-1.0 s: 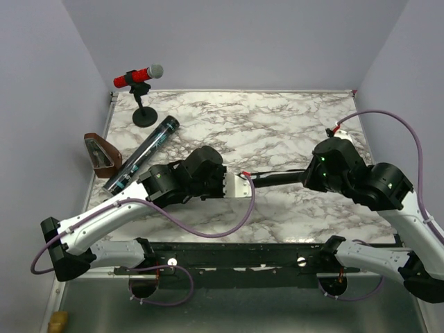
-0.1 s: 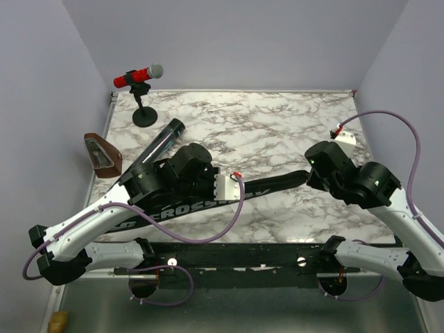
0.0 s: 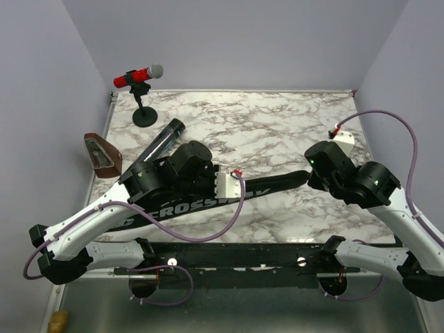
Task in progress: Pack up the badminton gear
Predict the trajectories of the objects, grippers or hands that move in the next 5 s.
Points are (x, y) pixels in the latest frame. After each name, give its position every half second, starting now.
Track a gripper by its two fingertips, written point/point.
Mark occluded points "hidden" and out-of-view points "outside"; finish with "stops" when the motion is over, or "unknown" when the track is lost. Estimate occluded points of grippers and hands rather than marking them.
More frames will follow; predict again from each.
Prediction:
black Crossway racket bag: (194, 196) (203, 197) (214, 202) (211, 201) (222, 189) (260, 174) (270, 150) (261, 143) (261, 151) stops
robot's left gripper: (220, 187)/(220, 187) (233, 190)/(233, 190) (237, 199)/(237, 199) (235, 200)/(235, 200) (249, 165)/(246, 181) (226, 124)/(233, 158) (197, 127)/(211, 151) (187, 133)/(202, 154) (184, 139)/(200, 159) (163, 131)/(183, 141) (147, 151)/(167, 152)
robot's right gripper: (311, 175)/(314, 175) (293, 162)/(313, 158) (255, 198)/(263, 182) (249, 212)/(252, 202) (261, 201)/(261, 201) (290, 184)/(290, 184) (266, 157)/(266, 157) (285, 153)/(285, 153) (276, 173)/(287, 179) (289, 148)/(308, 158) (308, 149)/(329, 157)

